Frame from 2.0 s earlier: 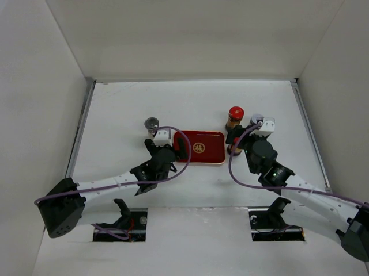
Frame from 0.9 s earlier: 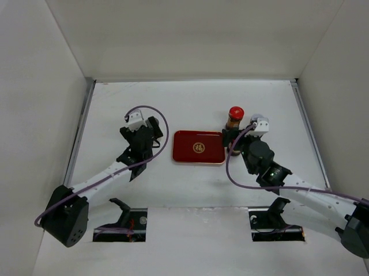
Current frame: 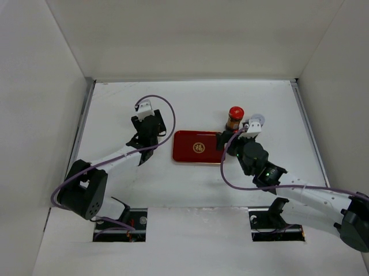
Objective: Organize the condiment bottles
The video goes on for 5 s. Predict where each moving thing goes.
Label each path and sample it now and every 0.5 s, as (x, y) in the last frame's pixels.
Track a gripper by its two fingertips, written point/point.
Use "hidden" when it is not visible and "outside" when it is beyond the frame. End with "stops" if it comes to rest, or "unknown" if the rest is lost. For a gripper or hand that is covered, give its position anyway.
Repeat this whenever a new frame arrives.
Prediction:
red-lidded sauce jar: (235, 144) (235, 144) (235, 144) (235, 144) (235, 144) (233, 142) (227, 138) (222, 133) (210, 134) (201, 137) (202, 132)
robot's left gripper: (145, 123)/(158, 120) (155, 121)/(169, 120) (177, 123)/(190, 124) (177, 122)/(193, 122) (170, 119)/(192, 118) (151, 135)/(171, 132) (146, 141)/(166, 137) (145, 143)/(164, 140) stops
robot's right gripper: (217, 133)/(236, 131) (216, 132)/(236, 131) (217, 131)/(237, 130) (220, 130)/(239, 129) (234, 133)/(255, 135) (231, 137)/(251, 139) (230, 137)/(245, 138) (225, 128)/(241, 129) (197, 129)/(212, 127) (192, 122)/(211, 121) (224, 106)/(237, 109)

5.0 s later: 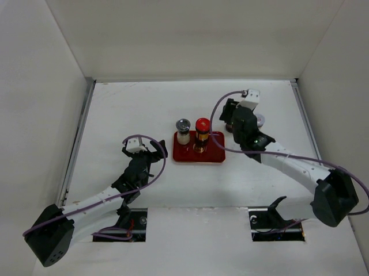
red-lidded sauce jar: (234, 119) (234, 119) (234, 119) (234, 122) (221, 127) (216, 130) stops
robot's left gripper: (144, 144)/(163, 140) (144, 144)/(163, 140) (144, 143)/(163, 140) (144, 143)/(163, 140) (144, 144)/(164, 140) (145, 144)/(164, 140) (145, 144)/(165, 140) (145, 144)/(165, 141) (165, 142)/(171, 142) (180, 142)/(192, 145) (153, 140)/(169, 139)
robot's right gripper: (224, 106)/(237, 109) (226, 109)/(245, 111) (227, 113)/(244, 114) (229, 116)/(244, 117) (210, 123)/(225, 122) (210, 122)/(225, 121) (212, 125)/(227, 124) (209, 122)/(227, 122) (232, 118)/(236, 119) (242, 123)/(261, 128) (245, 130)/(258, 135)

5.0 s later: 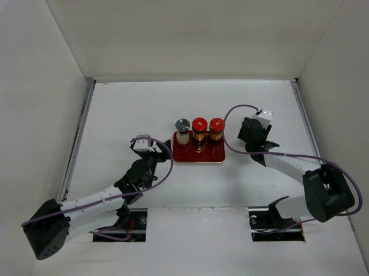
spice jar with silver lid: hidden (255, 124) (255, 124) (255, 124) (255, 124) hidden (255, 127) (253, 133) (229, 146) (213, 148) (208, 148)
robot's left gripper: (153, 140)/(169, 140) (149, 141)/(166, 140) (143, 142)/(162, 138) (142, 142)/(160, 139) (142, 143)/(161, 139) (143, 143)/(162, 140) (143, 144)/(162, 140) (142, 145)/(162, 141) (143, 145)/(163, 141) stops
robot's right gripper: (245, 130)/(258, 134) (235, 132)/(250, 135) (196, 145)/(210, 143) (182, 146)/(196, 143) (204, 130)/(224, 130) (253, 110)/(271, 118) (249, 115)/(264, 120) (250, 124)/(263, 129) (222, 138)/(236, 139) (207, 142)/(221, 141) (198, 137)/(216, 136)

